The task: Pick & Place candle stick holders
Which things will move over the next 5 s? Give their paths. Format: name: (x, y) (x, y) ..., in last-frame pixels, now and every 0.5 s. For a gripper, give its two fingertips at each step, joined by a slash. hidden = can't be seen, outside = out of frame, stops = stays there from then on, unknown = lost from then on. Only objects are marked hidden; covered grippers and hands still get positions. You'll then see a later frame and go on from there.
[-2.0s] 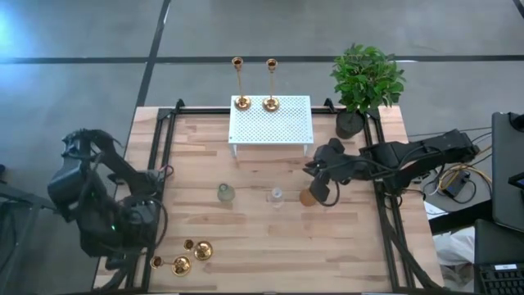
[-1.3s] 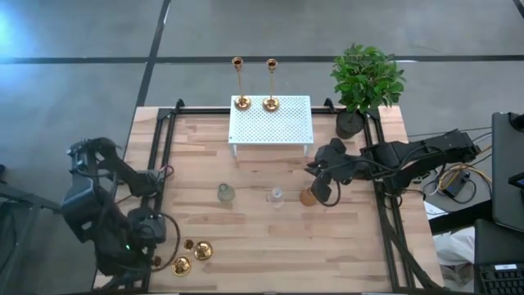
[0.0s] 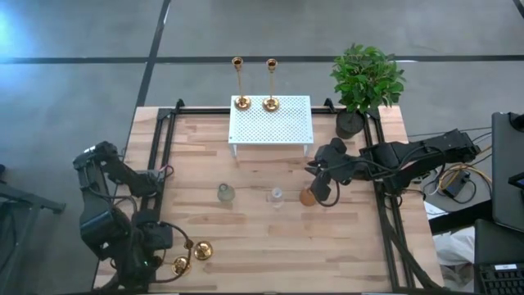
tall gold candlestick holder: (172, 265) (172, 265) (171, 264) (169, 252) (169, 239) (178, 228) (188, 214) (205, 209) (230, 203) (244, 199) (251, 195)
robot's left gripper: (157, 246)/(157, 261) (159, 248)/(159, 263) (158, 250)/(158, 262) (159, 256)/(158, 257) (155, 250)/(155, 250) (159, 232)/(159, 232) (165, 211)/(165, 211) (189, 196)/(189, 196) (211, 191)/(211, 191) (230, 183)/(230, 183) (233, 180)/(233, 180)
robot's right gripper: (305, 169)/(307, 165) (306, 168)/(307, 165) (306, 168)/(307, 165) (306, 168)/(307, 165) (306, 168)/(307, 165) (305, 168)/(306, 165) (297, 167)/(298, 164) (275, 175)/(277, 165) (256, 192)/(257, 180) (245, 198)/(246, 187) (242, 194)/(243, 186)

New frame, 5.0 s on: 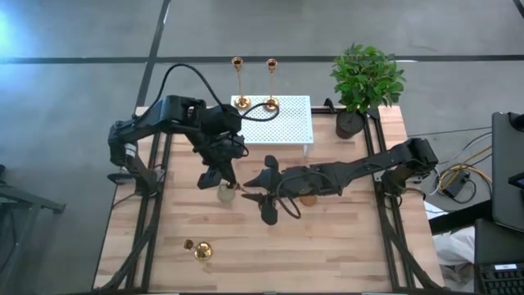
tall gold candlestick holder: (251, 195) (251, 194) (251, 190) (251, 188) (252, 187) (253, 187) (253, 187) (254, 186) (267, 173) (310, 154) (301, 141)
robot's left gripper: (233, 180)/(233, 180) (234, 179)/(234, 180) (234, 175)/(233, 175) (231, 174)/(231, 174) (232, 172)/(232, 172) (232, 172)/(232, 172) (232, 172)/(232, 172) (233, 168)/(232, 173) (227, 148)/(225, 160) (193, 86)/(198, 98) (189, 68)/(198, 78)
robot's right gripper: (242, 194)/(243, 186) (243, 192)/(244, 186) (246, 194)/(248, 185) (249, 194)/(251, 187) (254, 192)/(255, 187) (257, 193)/(258, 188) (258, 191)/(258, 190) (258, 190)/(258, 190) (270, 179)/(270, 179) (308, 156)/(308, 156) (304, 146)/(305, 146)

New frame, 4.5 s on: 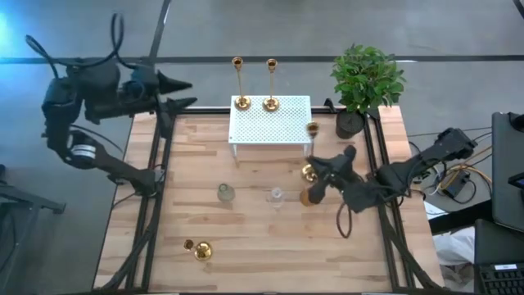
tall gold candlestick holder: (310, 154) (301, 141) (292, 129) (294, 118) (298, 109) (301, 104) (299, 102) (299, 98) (299, 93) (299, 89) (299, 88)
robot's left gripper: (193, 86)/(198, 98) (189, 68)/(198, 78) (182, 85)/(193, 94) stops
robot's right gripper: (308, 156)/(308, 156) (304, 146)/(305, 146) (292, 130)/(292, 130) (288, 117)/(288, 117) (294, 114)/(294, 114) (297, 106)/(297, 106) (297, 103)/(297, 103) (296, 100)/(296, 100) (295, 94)/(296, 94) stops

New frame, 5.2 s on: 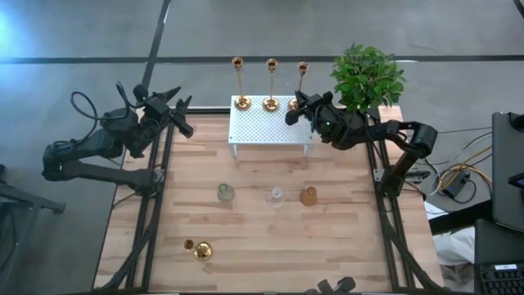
robot's right gripper: (295, 92)/(296, 91) (295, 92)/(296, 92) (296, 92)/(298, 92) (294, 93)/(300, 90) (293, 93)/(303, 88) (298, 97)/(308, 93) (300, 113)/(309, 107) (300, 134)/(306, 126) (306, 152)/(310, 140) (311, 173)/(314, 165) (294, 203)/(296, 199)

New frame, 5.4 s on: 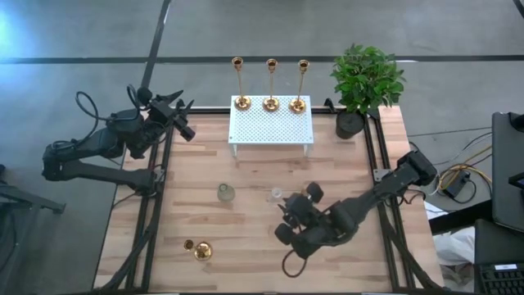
robot's right gripper: (279, 205)/(283, 200) (280, 206)/(286, 200) (278, 208)/(283, 195) (281, 206)/(283, 195) (277, 210)/(278, 201) (274, 203)/(275, 195) (274, 197)/(277, 189) (276, 203)/(283, 192) (277, 206)/(287, 196) (277, 202)/(284, 191) (273, 201)/(279, 191)

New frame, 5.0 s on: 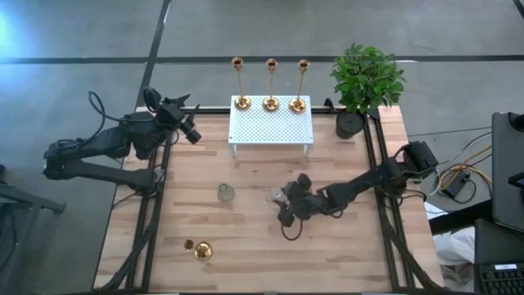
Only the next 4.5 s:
clear glass candle holder: (277, 197) hidden hidden (269, 199) (270, 196) (272, 183) (276, 152) (274, 134) hidden hidden
robot's right gripper: (273, 201)/(279, 191) (271, 201)/(276, 191) (260, 205)/(265, 194) (264, 201)/(267, 194) (263, 202)/(265, 196) (262, 191)/(265, 184) (266, 149)/(271, 144) (267, 125)/(272, 120) (266, 113)/(271, 109) (264, 112)/(269, 108)

